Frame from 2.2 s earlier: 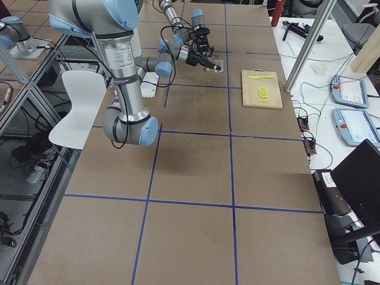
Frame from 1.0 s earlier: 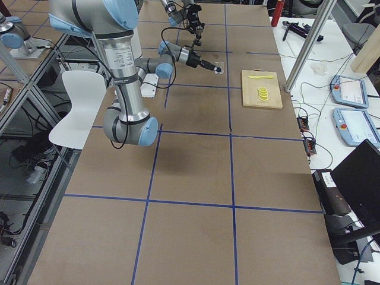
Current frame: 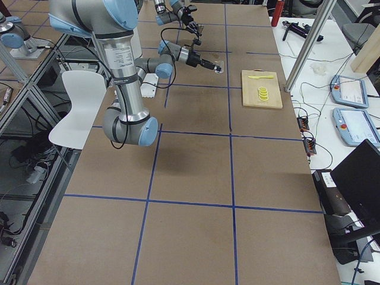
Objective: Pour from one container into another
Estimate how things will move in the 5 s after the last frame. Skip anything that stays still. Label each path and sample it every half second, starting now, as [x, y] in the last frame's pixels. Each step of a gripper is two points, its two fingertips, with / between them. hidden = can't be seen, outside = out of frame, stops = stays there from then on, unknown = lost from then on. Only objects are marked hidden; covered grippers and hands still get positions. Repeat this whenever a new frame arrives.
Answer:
steel jigger: [200, 33] [200, 32] [200, 34] [199, 37] [199, 39] stops

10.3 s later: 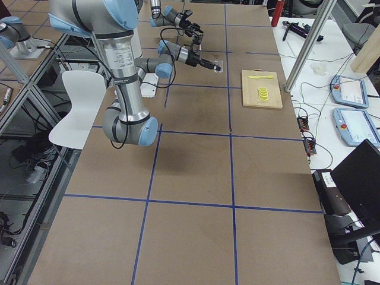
robot's left gripper: [203, 34]/[197, 39] [203, 31]/[198, 35] [207, 27]/[201, 31] [216, 20]/[209, 25] [223, 14]/[217, 21] [228, 8]/[223, 15] [226, 1]/[223, 7] [217, 1]/[217, 7] outside stops

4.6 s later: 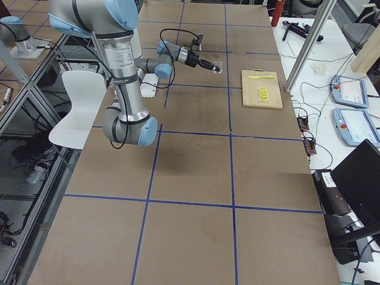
clear glass cup: [218, 67] [217, 67] [217, 66] [217, 68] [216, 76] [215, 88] [212, 102] [209, 114] [205, 120] [202, 126] [200, 128]
robot's right gripper: [218, 69]/[219, 70] [217, 69]/[219, 70] [217, 68]/[219, 70] [217, 67]/[219, 70] [217, 75]/[218, 77] [216, 88]/[217, 91] [212, 103]/[213, 107] [210, 114]/[210, 119] [205, 122]/[205, 128] [203, 125]/[202, 132] [201, 129]/[201, 135]

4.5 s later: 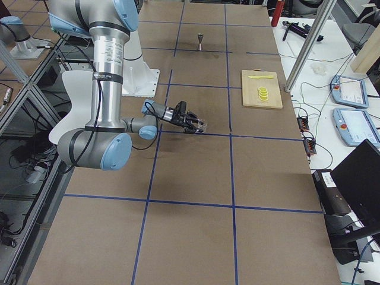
clear glass cup: [202, 126] [200, 128] [198, 130] [197, 132] stops
robot's right gripper: [203, 125]/[203, 131] [201, 128]/[201, 135] [199, 129]/[198, 136] [198, 130]/[198, 137] [198, 132]/[198, 139] [198, 130]/[197, 140] [198, 127]/[197, 139] [199, 118]/[199, 130] [205, 116]/[205, 128] [218, 127]/[220, 139] [221, 145]/[227, 158]

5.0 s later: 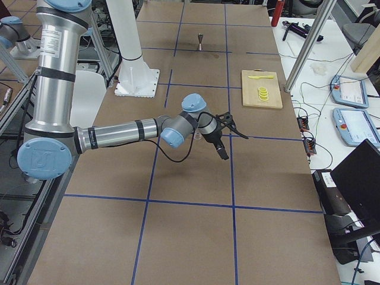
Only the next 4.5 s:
robot's right gripper: [221, 146]/[227, 160] [211, 164]/[215, 183] [196, 184]/[195, 204] [196, 186]/[194, 206] [197, 185]/[195, 206] [195, 186]/[193, 207] [197, 184]/[196, 204] stops

